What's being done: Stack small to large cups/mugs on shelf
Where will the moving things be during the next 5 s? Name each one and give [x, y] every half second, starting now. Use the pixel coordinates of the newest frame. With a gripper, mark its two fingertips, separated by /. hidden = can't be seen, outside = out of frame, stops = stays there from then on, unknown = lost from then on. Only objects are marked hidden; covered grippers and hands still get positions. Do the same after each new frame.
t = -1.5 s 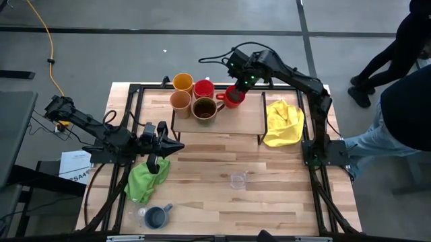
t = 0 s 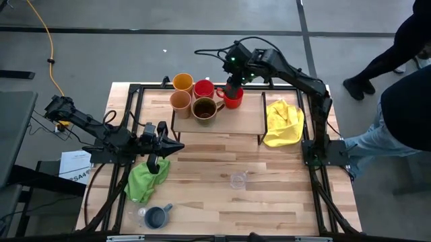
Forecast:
robot's right gripper: [229, 85]/[232, 81] [251, 97]/[252, 95] [247, 100]/[247, 100] [242, 100]/[242, 100] [239, 101]/[239, 101] [251, 109]/[251, 109] [253, 140]/[253, 140] stops

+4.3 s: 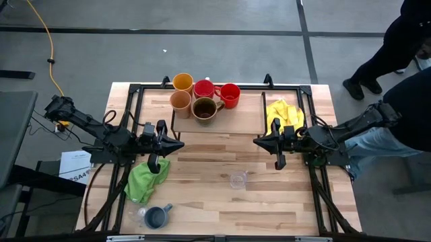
blue mug: [157, 217] [157, 217] [157, 217] [157, 217] [157, 217] [157, 217] [157, 216] [184, 183] [195, 161] [195, 154] [200, 151]
robot's left gripper: [184, 145]/[184, 145] [184, 145]/[184, 145] [183, 149]/[183, 155] [160, 195]/[158, 208] [157, 200]/[156, 212] [156, 203]/[156, 211] [158, 205]/[158, 206] [177, 178]/[177, 178] [196, 150]/[196, 150] [194, 146]/[194, 147] [194, 147]/[194, 147]

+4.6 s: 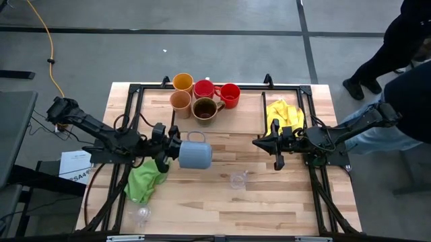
blue mug: [195, 154] [202, 150] [208, 147] [229, 137] [236, 128] [234, 122] stops
robot's left gripper: [194, 147]/[194, 147] [194, 147]/[194, 147] [201, 142]/[201, 142] [221, 127]/[221, 127] [232, 119]/[232, 119] [227, 113]/[227, 113] [229, 113]/[229, 113] [229, 112]/[230, 114] [228, 105]/[232, 110] [227, 112]/[229, 117] [233, 155]/[233, 155]
robot's right gripper: [252, 142]/[252, 142] [252, 142]/[252, 142] [252, 142]/[252, 142] [262, 135]/[262, 135] stops

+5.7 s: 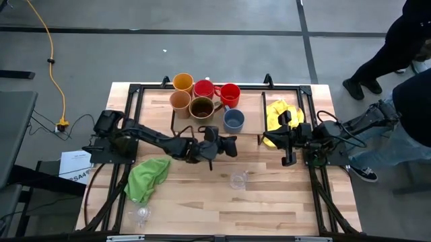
robot's left gripper: [237, 137]/[237, 137] [235, 129]/[235, 129] [240, 148]/[240, 148] [207, 153]/[207, 153] [174, 140]/[174, 140] [171, 138]/[171, 138] stops
robot's right gripper: [263, 134]/[263, 134] [263, 134]/[263, 134] [263, 134]/[263, 134] [263, 134]/[263, 134] [263, 134]/[263, 134] [263, 134]/[263, 134] [263, 134]/[263, 134] [253, 143]/[253, 143] [249, 175]/[249, 173] [241, 176]/[241, 168] [241, 176]/[241, 169]

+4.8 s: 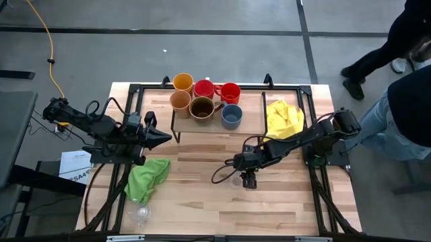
clear plastic cup: [238, 179] [242, 178] [250, 174] [254, 168] [251, 159] [249, 149] [252, 120] [258, 98] [257, 99] [253, 103] [252, 104]
robot's right gripper: [241, 177]/[241, 169] [241, 173]/[241, 171] [253, 169]/[253, 169] [255, 150]/[255, 150] [255, 138]/[255, 138] [255, 138]/[255, 138] [258, 119]/[258, 119] [272, 88]/[272, 88] [260, 94]/[260, 94] stops

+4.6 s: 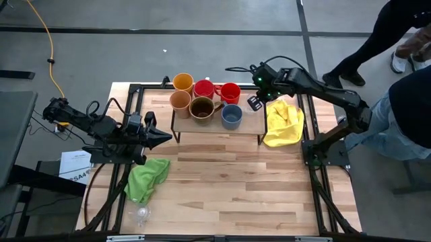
robot's left gripper: [172, 137]/[172, 137] [172, 137]/[172, 137] [172, 137]/[172, 137] [172, 137]/[172, 137] [172, 137]/[172, 137] [172, 137]/[172, 137] [172, 137]/[172, 137] [172, 137]/[172, 137] [173, 135]/[173, 135] [173, 136]/[173, 136] [183, 144]/[182, 150]
robot's right gripper: [259, 98]/[259, 98] [259, 95]/[259, 95] [259, 95]/[259, 95] [259, 95]/[259, 95] [257, 94]/[259, 93] [257, 89]/[260, 87] [262, 119]/[263, 117] [257, 141]/[257, 137] [259, 135]/[258, 131] stops

